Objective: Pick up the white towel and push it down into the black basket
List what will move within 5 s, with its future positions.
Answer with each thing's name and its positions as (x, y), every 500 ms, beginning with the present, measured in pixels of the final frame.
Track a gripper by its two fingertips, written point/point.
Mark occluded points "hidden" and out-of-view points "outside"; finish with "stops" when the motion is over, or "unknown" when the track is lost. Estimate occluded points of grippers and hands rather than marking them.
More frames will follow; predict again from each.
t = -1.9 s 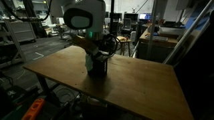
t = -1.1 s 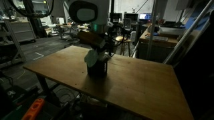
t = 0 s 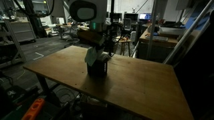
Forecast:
white towel: (96, 57) (96, 56) (96, 57) (95, 57) (94, 57) (91, 57) (90, 57) (90, 57) (90, 57) (90, 57) (91, 56)
black basket: (97, 67) (97, 66) (97, 66) (97, 66) (95, 65) (92, 64) stops
gripper: (96, 53)/(96, 53) (97, 53)/(96, 53) (95, 55)/(95, 55) (95, 55)/(94, 55) (93, 55)/(93, 55) (90, 57)/(90, 57) (89, 58)/(89, 58) (90, 58)/(89, 58) (93, 60)/(87, 57) (93, 59)/(88, 56) (91, 57)/(90, 56)

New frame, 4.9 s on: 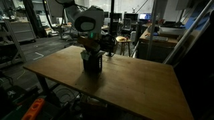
gripper: (91, 57)/(90, 57) (91, 56)/(90, 56) (94, 57)/(87, 54) (96, 56)/(86, 52) (98, 52)/(90, 49) (98, 48)/(93, 46) (93, 44)/(93, 44) (90, 45)/(90, 45) (87, 46)/(87, 46) (89, 49)/(89, 48) (92, 54)/(92, 54)

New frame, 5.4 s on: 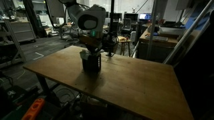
white towel: (91, 56) (90, 57) (89, 57) (87, 57) (86, 57) (87, 57) stops
black basket: (92, 63) (91, 63) (90, 63) (88, 63) stops
gripper: (92, 56)/(92, 56) (92, 58)/(91, 58) (91, 59)/(90, 59) (88, 61)/(88, 61) (86, 62)/(85, 62) (87, 62)/(87, 62) (91, 59)/(91, 59) (93, 55)/(93, 55) (96, 50)/(95, 50) (100, 50)/(94, 47) (101, 49)/(91, 44)

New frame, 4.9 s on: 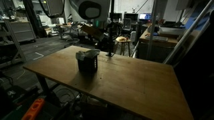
gripper: (101, 49)/(92, 44) (99, 52)/(90, 47) (98, 54)/(89, 50) (95, 55)/(89, 52) (92, 54)/(90, 54) (91, 54)/(91, 53) (92, 52)/(92, 51) (91, 51)/(90, 50) stops

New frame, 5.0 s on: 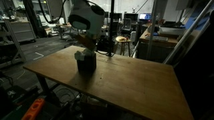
white towel: (84, 55) (84, 55) (84, 55) (82, 56) (80, 56) (80, 56) (80, 57) (80, 57) (80, 58) (78, 59) (76, 60)
black basket: (87, 63) (87, 63) (87, 63) (85, 62) (83, 62) (83, 63) (83, 63) (83, 63) (83, 63) (81, 64) (79, 65)
gripper: (89, 50)/(89, 49) (89, 50)/(89, 49) (88, 51)/(87, 51) (84, 53)/(83, 53) (84, 53)/(83, 52) (86, 51)/(85, 50) (86, 50)/(85, 50) (86, 51)/(85, 50) (84, 54)/(83, 53) (81, 56)/(81, 56) (81, 58)/(80, 57)

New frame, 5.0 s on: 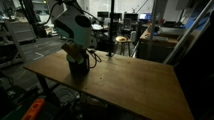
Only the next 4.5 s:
white towel: (76, 60) (77, 61) (80, 64) (84, 63) stops
black basket: (79, 65) (80, 68) (83, 70) (86, 70) stops
gripper: (81, 58)/(80, 57) (84, 64)/(83, 63) (87, 67)/(86, 67) (90, 58)/(89, 59) (92, 57)/(87, 58) (92, 57)/(87, 58) (94, 57)/(86, 57) (97, 55)/(85, 55) (94, 55)/(86, 55) (91, 55)/(89, 55)

